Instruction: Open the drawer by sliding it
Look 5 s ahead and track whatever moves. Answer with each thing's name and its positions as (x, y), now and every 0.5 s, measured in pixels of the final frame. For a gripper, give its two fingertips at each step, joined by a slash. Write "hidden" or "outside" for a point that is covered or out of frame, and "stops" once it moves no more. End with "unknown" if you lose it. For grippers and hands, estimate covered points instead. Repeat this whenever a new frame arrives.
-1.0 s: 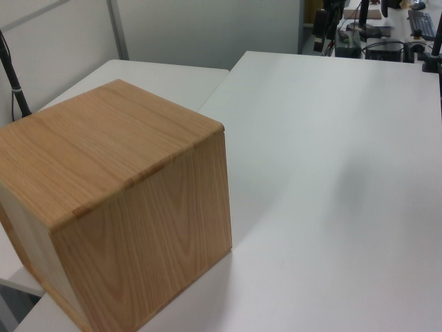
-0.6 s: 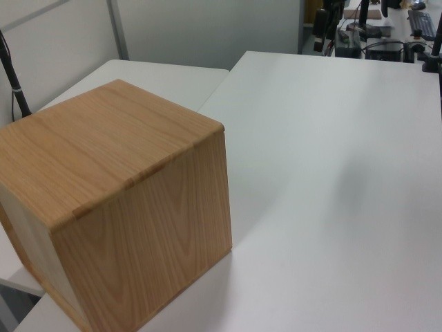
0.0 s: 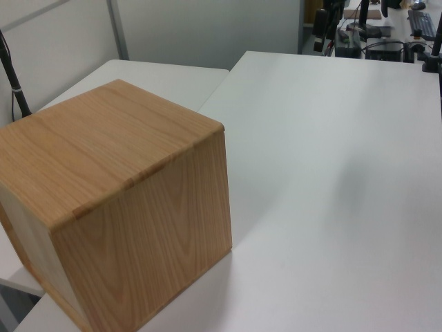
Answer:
wooden drawer: (122, 170) (122, 170) (122, 170) (122, 170) (122, 170) (122, 170) (122, 170) (122, 170) (122, 170) (126, 167) (144, 154)
gripper: (329, 40)/(318, 51) (326, 40)/(320, 52) (289, 64)/(281, 76) (241, 100)/(221, 107) (210, 119)/(190, 120) (204, 117)/(188, 117) (196, 114)/(180, 111) (183, 119)/(178, 118) (181, 125)/(177, 124) (183, 120)/(179, 120) (196, 113)/(192, 113)

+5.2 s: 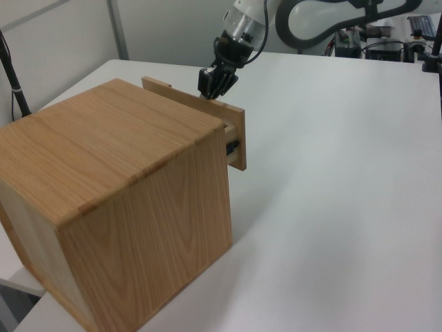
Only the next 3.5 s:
wooden drawer: (151, 149) (171, 136) (186, 127) (196, 120) (201, 116) stops
gripper: (202, 110)/(199, 110) (220, 100)/(217, 101) (231, 93)/(229, 94) (237, 87)/(235, 88) (249, 84)/(241, 91) (280, 56)/(267, 63) (315, 20)/(299, 26) (342, 5)/(325, 14)

